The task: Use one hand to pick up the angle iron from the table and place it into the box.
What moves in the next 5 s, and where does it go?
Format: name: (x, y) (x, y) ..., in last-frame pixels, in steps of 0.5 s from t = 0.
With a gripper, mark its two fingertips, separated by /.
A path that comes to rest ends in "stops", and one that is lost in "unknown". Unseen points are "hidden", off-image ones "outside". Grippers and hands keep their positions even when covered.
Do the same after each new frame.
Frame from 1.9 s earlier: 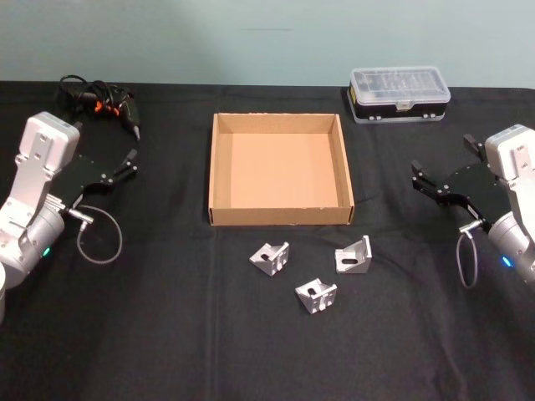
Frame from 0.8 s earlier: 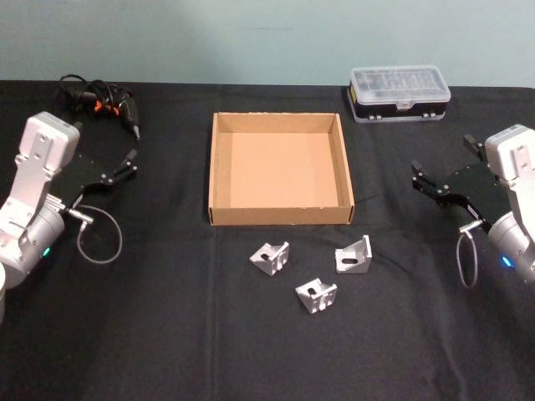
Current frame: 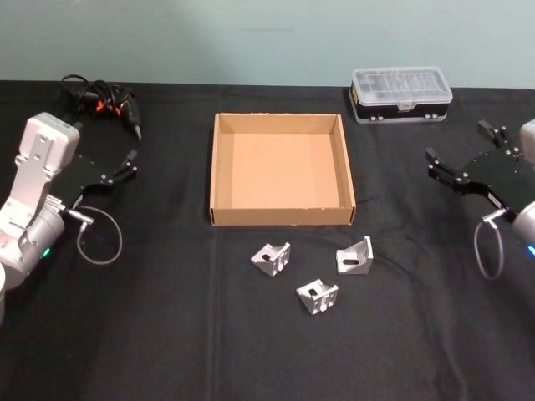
silver angle bracket: (354, 256) (354, 256) (354, 256) (354, 256) (354, 256) (354, 256) (354, 256) (353, 251) (355, 232) (356, 164) (314, 122)
robot's right gripper: (430, 154)/(480, 126) (407, 259)/(429, 208) (376, 283)/(391, 233) (358, 276)/(372, 229) (346, 278)/(359, 233) (341, 279)/(354, 233) (342, 276)/(353, 235) (344, 265)/(350, 244) (348, 248)/(355, 228) (348, 170)/(359, 150) (300, 121)/(314, 105)

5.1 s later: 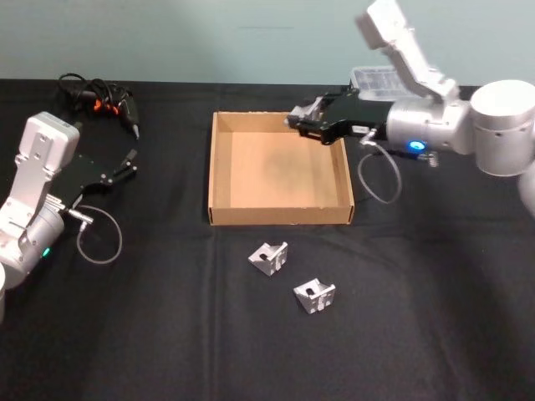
silver angle bracket: (305, 114) (287, 135) (283, 159) stops
robot's right gripper: (293, 123)/(306, 108) (273, 144)/(286, 131) (268, 148)/(289, 126) (267, 150)/(296, 120) (299, 164)/(329, 129) (333, 230)/(356, 185) (336, 294)/(348, 240) (329, 316)/(339, 261) (321, 318)/(330, 263) (314, 319)/(323, 265) (315, 319)/(323, 265)

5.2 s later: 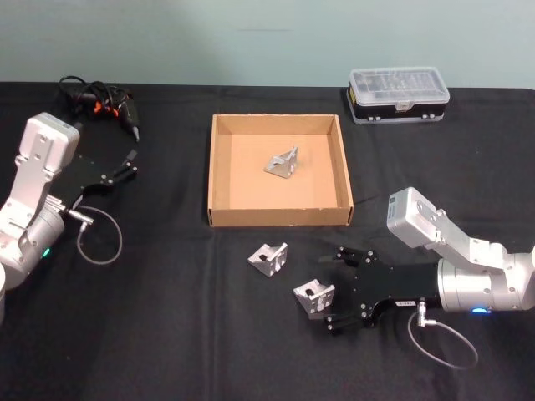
silver angle bracket: (315, 297) (316, 295) (317, 293) (319, 290) (320, 286) (318, 274) (316, 250) (313, 222) (314, 181) (317, 154) (319, 150)
robot's right gripper: (315, 319)/(323, 265) (315, 317)/(323, 266) (315, 306)/(320, 276) (321, 293)/(321, 288) (321, 293)/(322, 288) (319, 281)/(320, 277) (316, 255)/(317, 250) (316, 224)/(317, 220) (316, 178)/(318, 174) (317, 153)/(319, 149) (317, 148)/(319, 144)

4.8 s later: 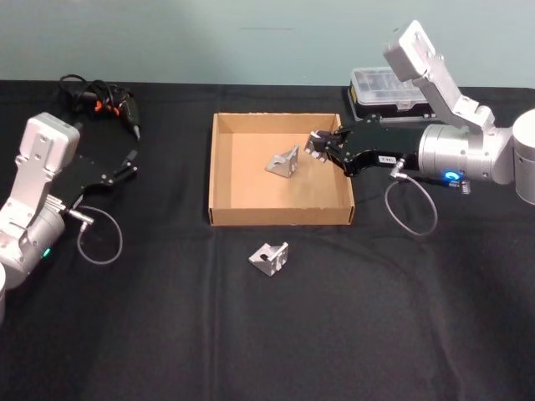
silver angle bracket: (318, 147) (317, 156) (312, 167) (309, 172) (308, 174) (307, 183) stops
robot's right gripper: (317, 144)/(319, 141) (315, 155)/(317, 152) (307, 166)/(309, 163) (305, 174)/(306, 170) (305, 173)/(307, 170) (299, 179)/(308, 165) (294, 188)/(313, 156) (293, 191)/(315, 154) (291, 180)/(315, 142) (284, 197)/(308, 156) (281, 242)/(300, 196)

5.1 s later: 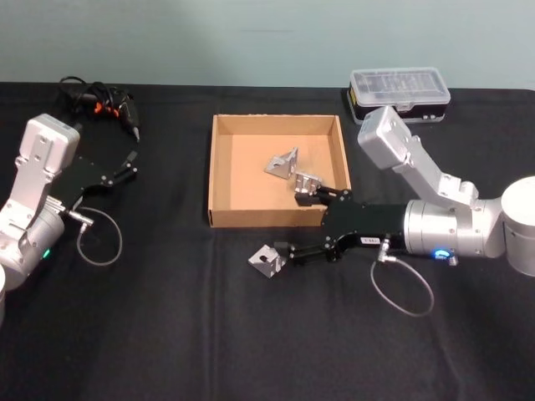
silver angle bracket: (269, 259) (269, 259) (269, 259) (269, 259) (269, 259) (269, 259) (269, 259) (269, 259) (270, 255) (269, 253) (265, 244)
robot's right gripper: (279, 248)/(298, 201) (268, 266)/(289, 219) (253, 273)/(281, 230) (250, 263)/(283, 224) (256, 265)/(290, 229) (252, 270)/(285, 234) (252, 271)/(286, 236) (257, 265)/(280, 241) (261, 260)/(276, 244) (259, 259)/(275, 243) (255, 249)/(270, 232)

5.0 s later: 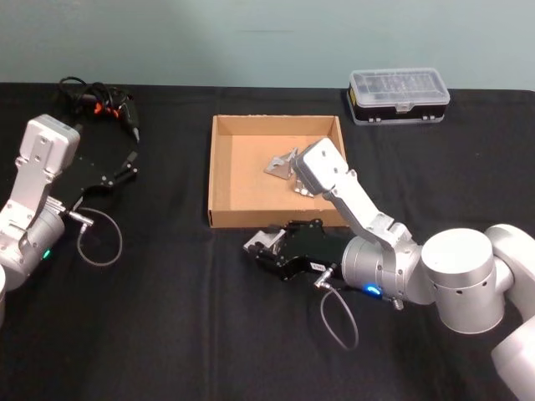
silver angle bracket: (265, 244) (268, 216) (271, 188) (273, 168) (272, 149) (269, 140) (267, 145) (266, 152) (265, 172) (264, 178) (264, 179)
robot's right gripper: (255, 249)/(270, 232) (255, 230)/(271, 213) (259, 196)/(276, 178) (265, 172)/(282, 156) (261, 150)/(278, 134) (259, 144)/(275, 129) (256, 152)/(272, 138) (254, 160)/(269, 146) (254, 162)/(270, 147) (247, 168)/(277, 141) (245, 166)/(278, 136)

